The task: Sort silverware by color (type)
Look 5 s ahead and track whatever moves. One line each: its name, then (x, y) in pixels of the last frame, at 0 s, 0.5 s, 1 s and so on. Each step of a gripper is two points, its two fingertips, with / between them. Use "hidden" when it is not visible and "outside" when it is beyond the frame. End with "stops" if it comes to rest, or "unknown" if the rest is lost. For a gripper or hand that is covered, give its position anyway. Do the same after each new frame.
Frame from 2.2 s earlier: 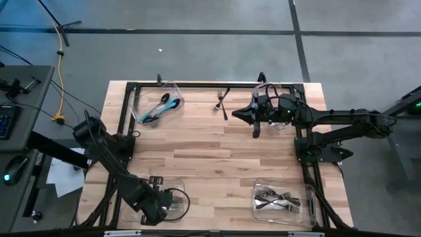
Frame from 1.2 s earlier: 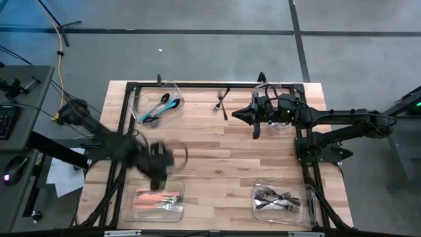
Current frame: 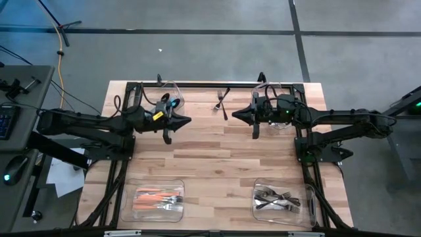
dark metal fork: (222, 99) (222, 99) (222, 99) (222, 100) (220, 102) (217, 109) (215, 122) stops
robot's left gripper: (191, 120)/(191, 120) (191, 117)/(191, 117) (191, 117)/(191, 117) (191, 117)/(191, 117) (191, 119)/(191, 119) (191, 119)/(191, 119) (191, 119)/(191, 119) (185, 115)/(185, 115) stops
robot's right gripper: (232, 114)/(232, 114) (223, 101)/(226, 99) (214, 99)/(221, 99) (214, 105)/(220, 105) (216, 110)/(218, 110) (216, 118)/(216, 118) (221, 131)/(221, 131) (222, 119)/(222, 119) (230, 123)/(230, 123) (223, 124)/(223, 124) (223, 121)/(224, 119)

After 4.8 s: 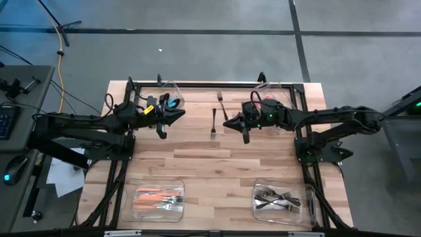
dark metal fork: (214, 123) (214, 123) (214, 123) (214, 123) (215, 123) (217, 124) (225, 130) (222, 124) (220, 121) (231, 138) (259, 170)
robot's left gripper: (185, 112)/(185, 112) (186, 112)/(186, 112) (181, 116)/(181, 116) (179, 116)/(179, 116) (179, 116)/(179, 116) (177, 117)/(177, 117) (176, 117)/(176, 117) (183, 117)/(183, 117) (199, 118)/(199, 118) (200, 117)/(200, 117) (199, 110)/(199, 110)
robot's right gripper: (223, 125)/(223, 125) (216, 113)/(220, 107) (210, 115)/(217, 112) (212, 122)/(220, 120) (215, 125)/(219, 124) (219, 127)/(219, 127) (221, 128)/(221, 128) (224, 126)/(224, 126) (220, 122)/(220, 122) (223, 131)/(223, 131) (262, 170)/(262, 170)

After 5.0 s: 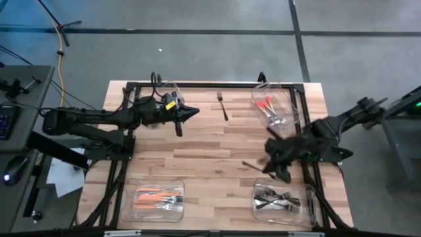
dark metal fork: (259, 170) (272, 201) stops
robot's right gripper: (262, 170)/(262, 170) (282, 201)/(282, 201) (277, 198)/(277, 198) (277, 199)/(277, 198) (271, 196)/(272, 188) (230, 123)/(234, 116) (216, 116)/(216, 109) (217, 110)/(219, 105) (219, 103)/(226, 100) (221, 110)/(228, 108) (224, 113)/(224, 113)

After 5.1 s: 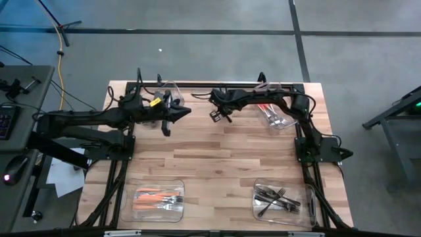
dark metal fork: (223, 109) (220, 121) (217, 122) (214, 116) (235, 152) (266, 191) (271, 199) stops
robot's left gripper: (192, 110)/(192, 110) (182, 110)/(182, 110) (195, 114)/(195, 114) (198, 113)/(198, 113) (197, 111)/(197, 111) (197, 107)/(197, 107) (196, 106)/(196, 106) (196, 104)/(196, 104) (196, 103)/(196, 103) (194, 103)/(194, 103) (187, 112)/(187, 112)
robot's right gripper: (223, 115)/(224, 114) (224, 129)/(225, 129) (215, 122)/(215, 122) (214, 118)/(214, 118) (229, 152)/(229, 152) (281, 200)/(281, 200) (282, 203)/(282, 203) (283, 198)/(283, 197) (282, 208)/(284, 200) (282, 187)/(286, 178) (235, 151)/(237, 143)

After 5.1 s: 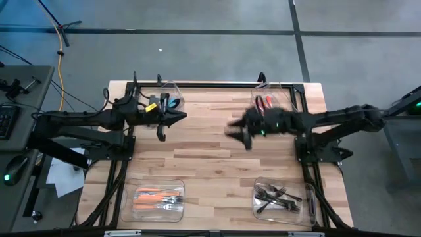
robot's left gripper: (187, 114)/(187, 114) (187, 114)/(187, 114) (186, 114)/(186, 114) (172, 119)/(172, 119) (167, 125)/(167, 125) stops
robot's right gripper: (227, 136)/(229, 129) (223, 114)/(223, 109) (224, 116)/(224, 116) (224, 120)/(224, 120) (225, 122)/(225, 122) (244, 133)/(244, 133) (265, 134)/(265, 134) (264, 134)/(264, 134) (277, 132)/(277, 132) (270, 133)/(270, 133) (264, 140)/(264, 140)

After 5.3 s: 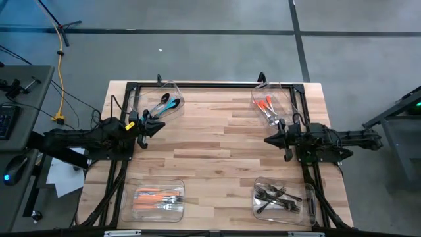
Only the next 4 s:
robot's left gripper: (165, 125)/(165, 125) (165, 125)/(165, 125) (162, 124)/(162, 124) (164, 133)/(164, 133) (165, 140)/(165, 140) stops

